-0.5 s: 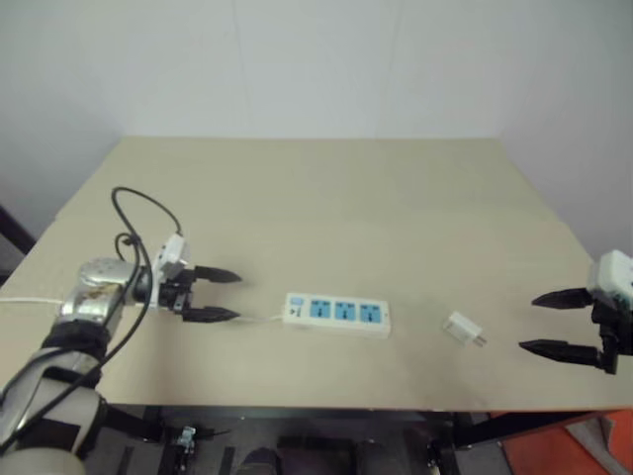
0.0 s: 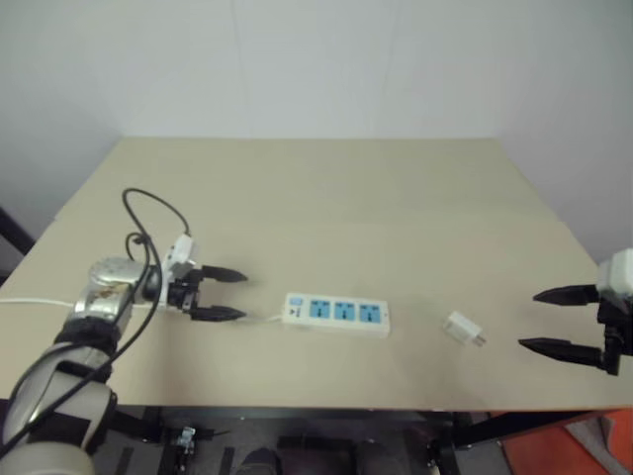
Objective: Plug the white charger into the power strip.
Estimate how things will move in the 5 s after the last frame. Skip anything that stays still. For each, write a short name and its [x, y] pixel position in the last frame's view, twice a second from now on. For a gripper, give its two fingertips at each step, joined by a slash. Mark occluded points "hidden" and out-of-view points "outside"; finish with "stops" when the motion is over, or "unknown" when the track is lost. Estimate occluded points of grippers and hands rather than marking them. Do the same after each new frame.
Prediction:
white charger: [464, 330] [464, 330] [464, 330] [464, 330] [464, 330] [464, 330] [464, 330] [464, 330] [464, 330] [465, 330] [367, 255]
left gripper: [248, 279]/[246, 315] [272, 284]/[270, 320] [296, 289]/[294, 325] [310, 295]/[312, 334] [308, 295]/[311, 333] stops
right gripper: [532, 298]/[517, 341] [532, 303]/[515, 346] [531, 308]/[513, 351] [527, 317]/[508, 360] [530, 315]/[509, 357] [513, 308]/[494, 349] [461, 291]/[442, 320] [455, 305]/[436, 330] [458, 313]/[439, 337] [456, 315]/[443, 330] [360, 238]/[352, 251]

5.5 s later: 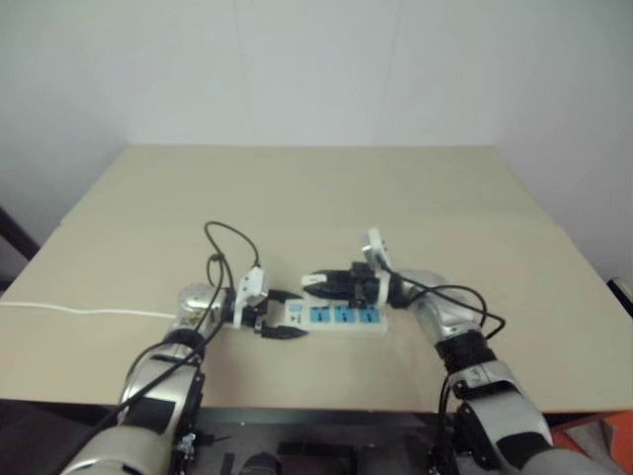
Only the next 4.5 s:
left gripper: [305, 298]/[308, 332] [305, 298]/[308, 332] [305, 298]/[309, 332] [306, 299]/[309, 332] [305, 299]/[309, 333] [303, 301]/[307, 334] [301, 301]/[304, 335] [300, 302]/[303, 337] [293, 295]/[294, 335] [263, 269]/[258, 312]
right gripper: [309, 275]/[303, 288] [311, 274]/[305, 287] [313, 276]/[308, 289] [314, 280]/[309, 293] [314, 285]/[310, 299] [311, 287]/[307, 302] [309, 288]/[304, 303] [308, 284]/[303, 317] [324, 281]/[319, 317] [378, 279]/[376, 321]

